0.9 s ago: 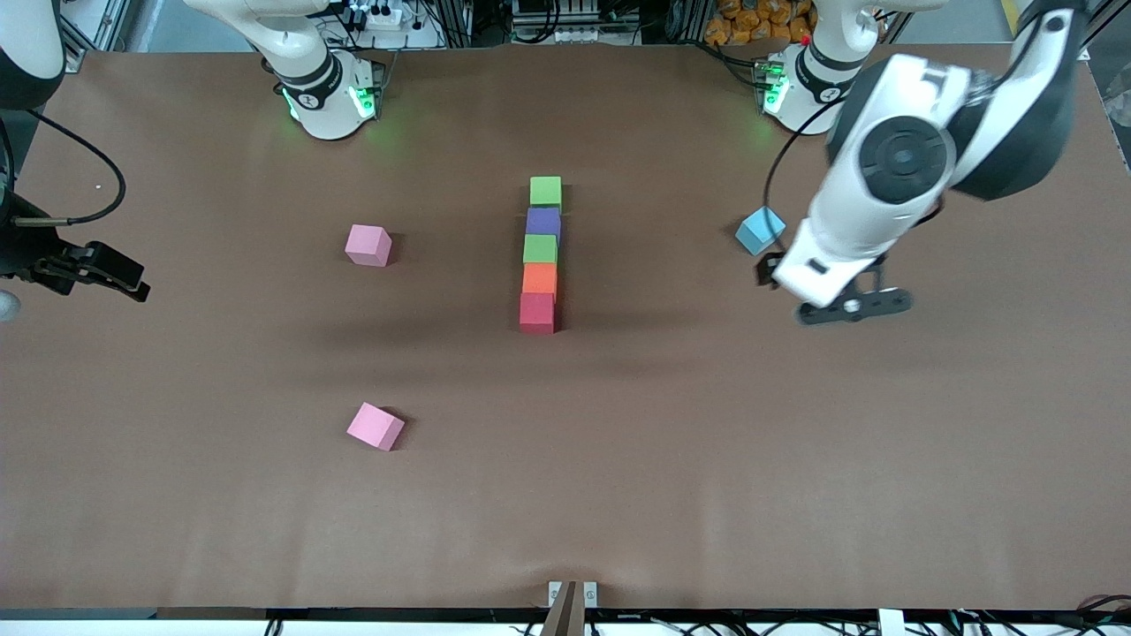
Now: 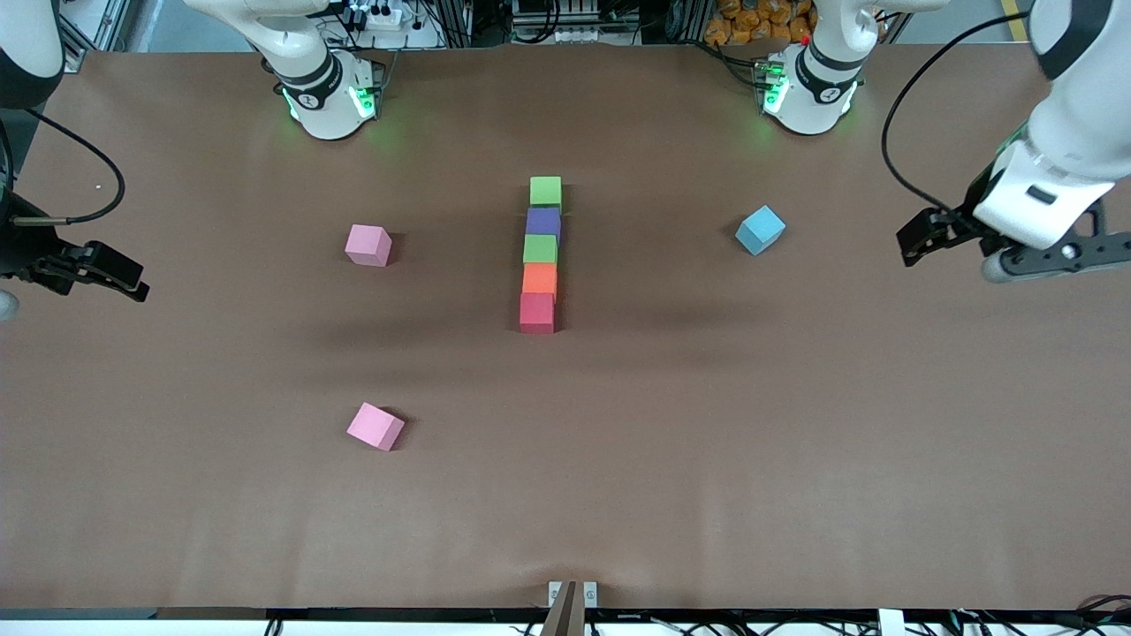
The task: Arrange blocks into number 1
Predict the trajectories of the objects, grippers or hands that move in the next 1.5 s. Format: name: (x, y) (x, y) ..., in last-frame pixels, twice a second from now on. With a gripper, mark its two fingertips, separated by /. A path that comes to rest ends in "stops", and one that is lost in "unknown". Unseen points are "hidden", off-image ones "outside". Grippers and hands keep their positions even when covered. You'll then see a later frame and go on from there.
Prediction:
robot's left gripper: (908, 262)/(978, 252) (917, 245)/(991, 235) (934, 210)/(1009, 204) (938, 209)/(1013, 202)

